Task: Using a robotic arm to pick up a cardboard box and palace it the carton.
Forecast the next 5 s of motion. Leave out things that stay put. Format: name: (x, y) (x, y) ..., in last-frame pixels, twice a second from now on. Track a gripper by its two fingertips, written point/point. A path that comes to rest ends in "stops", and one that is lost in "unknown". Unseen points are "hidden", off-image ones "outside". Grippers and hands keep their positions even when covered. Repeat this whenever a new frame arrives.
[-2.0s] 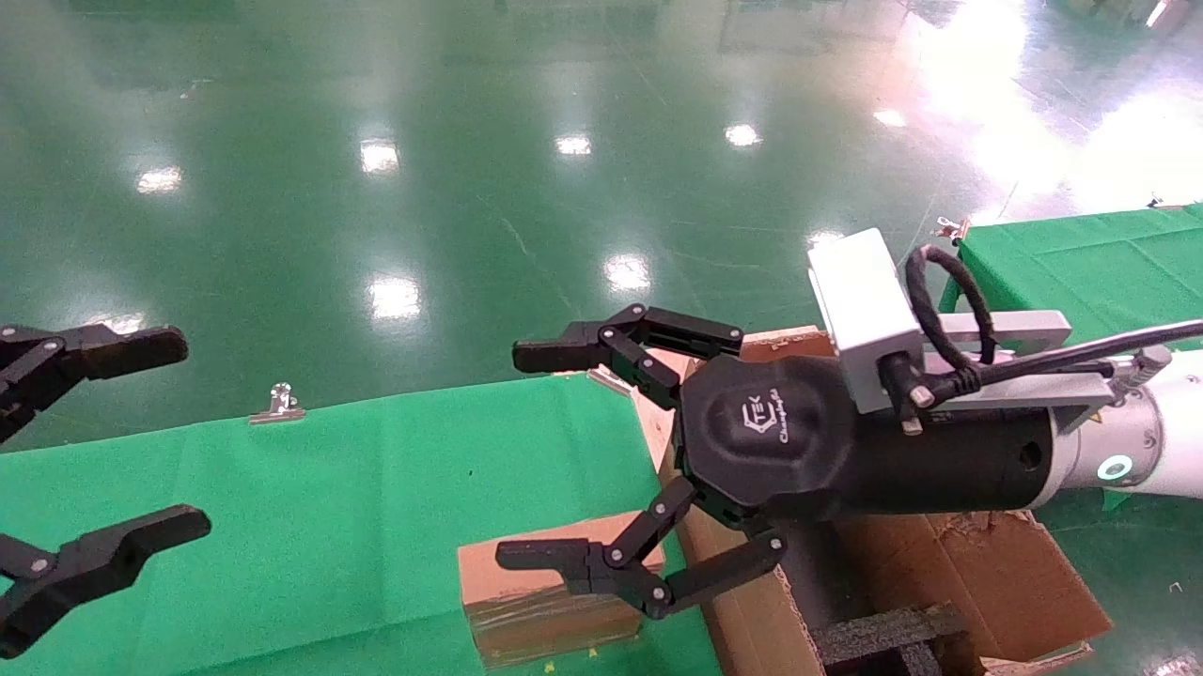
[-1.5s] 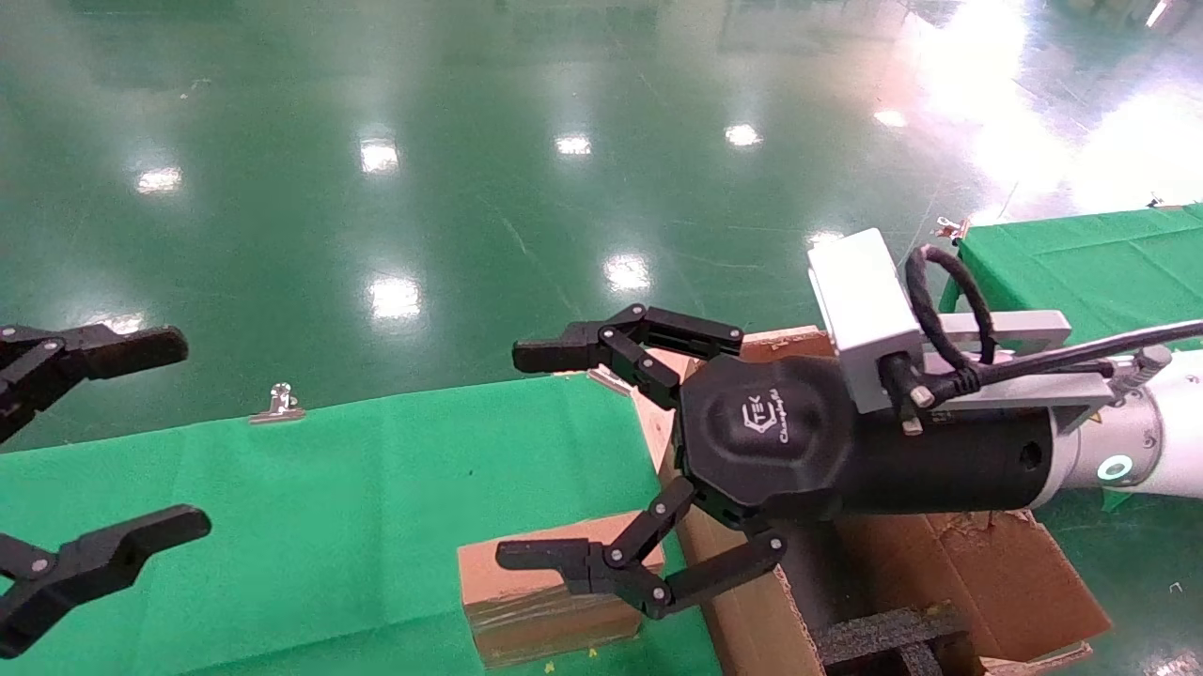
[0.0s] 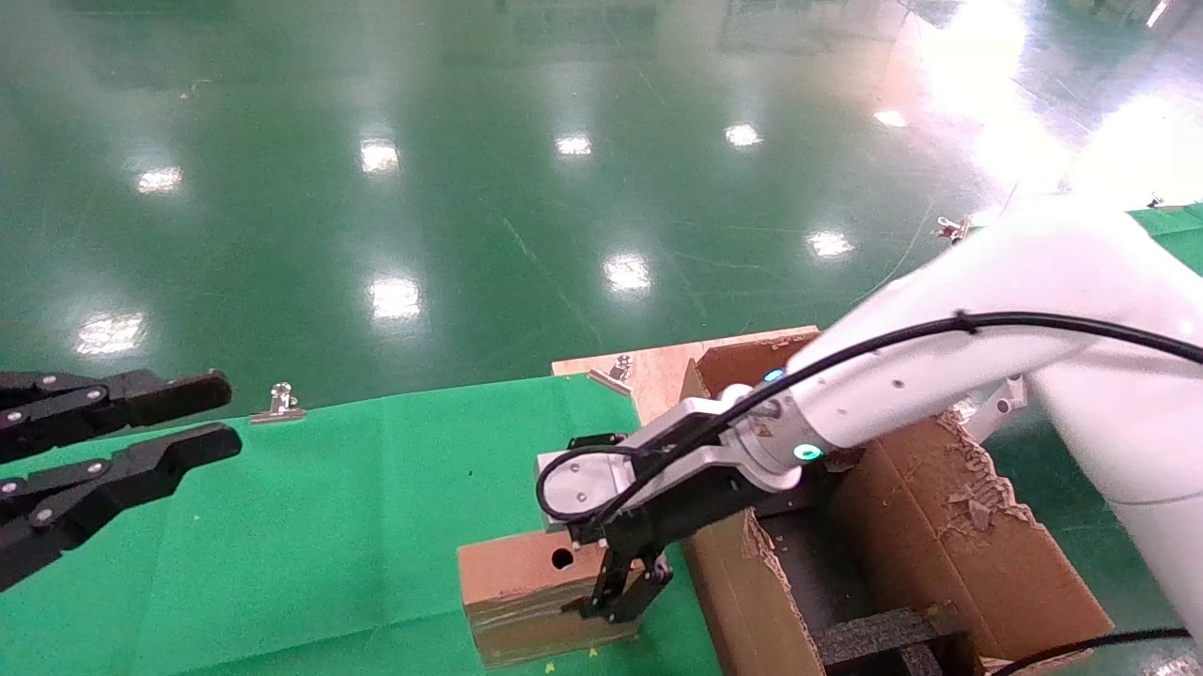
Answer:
small cardboard box: (558, 586) (558, 586) (558, 586) (560, 594) (556, 556) (552, 406) (676, 340) (883, 347) (950, 412) (961, 431) (971, 459)
robot's left gripper: (73, 476)/(65, 419) (75, 453)/(73, 438) (75, 459)/(70, 432) (66, 494)/(54, 405) (41, 537)/(23, 383) (28, 553)/(10, 376) stops
robot's right gripper: (566, 603)/(547, 509) (578, 610)/(553, 520) (570, 618)/(548, 534) (564, 605)/(550, 549) (554, 553)/(547, 526) (551, 384)/(545, 361) (678, 318)/(675, 298) (901, 345)/(902, 327) (968, 392)/(969, 376) (961, 416)/(969, 406) (970, 430)/(980, 425)

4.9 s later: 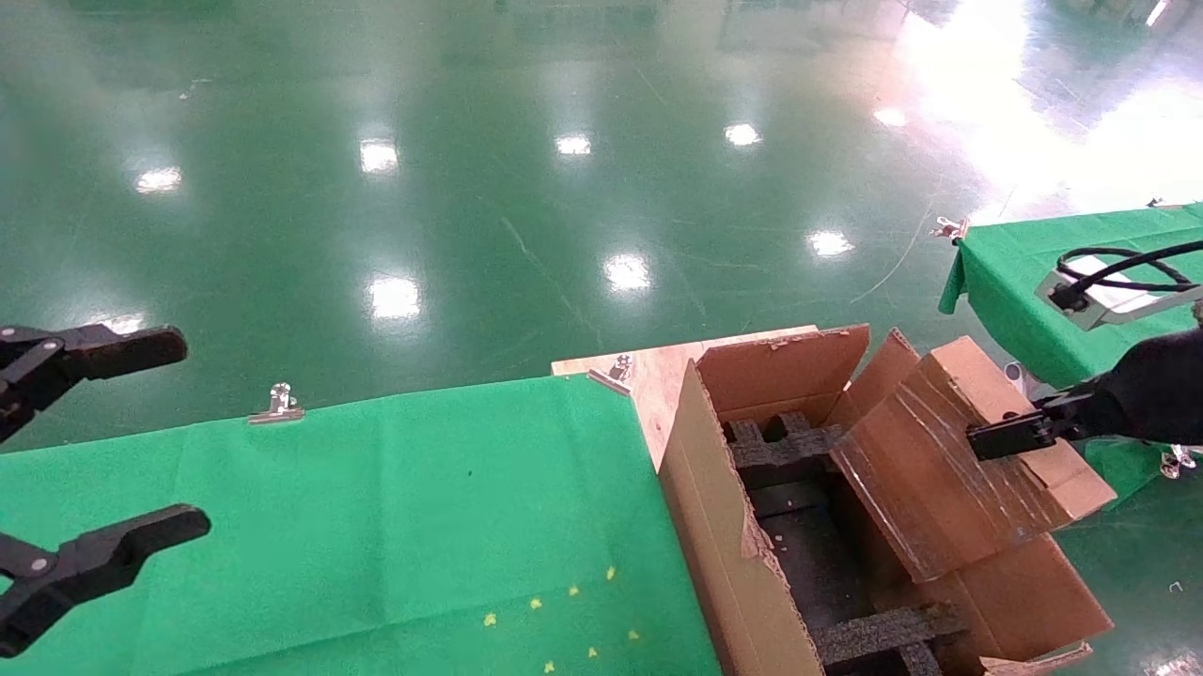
small cardboard box: (970, 456) (977, 468) (966, 484) (939, 500) (913, 512) (903, 520) (892, 527) (880, 535) (870, 541) stops
robot's right gripper: (969, 428)/(979, 423) (978, 443)/(989, 440) (967, 464)/(978, 461) (932, 478)/(942, 476) (899, 493)/(908, 490) (885, 511)/(894, 508) (884, 515)/(895, 511) (880, 505)/(906, 497) (846, 419)/(891, 404) (715, 331)/(764, 303) (669, 339)/(716, 306)

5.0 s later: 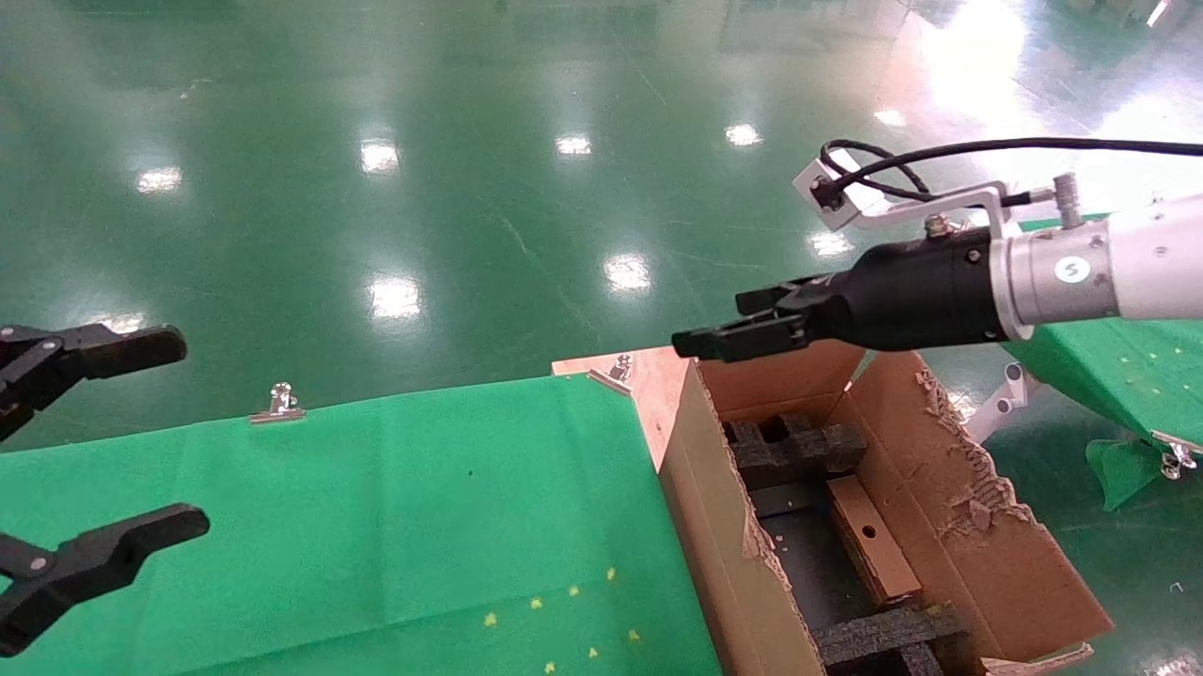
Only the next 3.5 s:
robot's right gripper: (669, 339)/(716, 306) (597, 378)/(638, 327) (536, 426)/(567, 347) (505, 478)/(526, 361) (515, 530)/(525, 373) stops

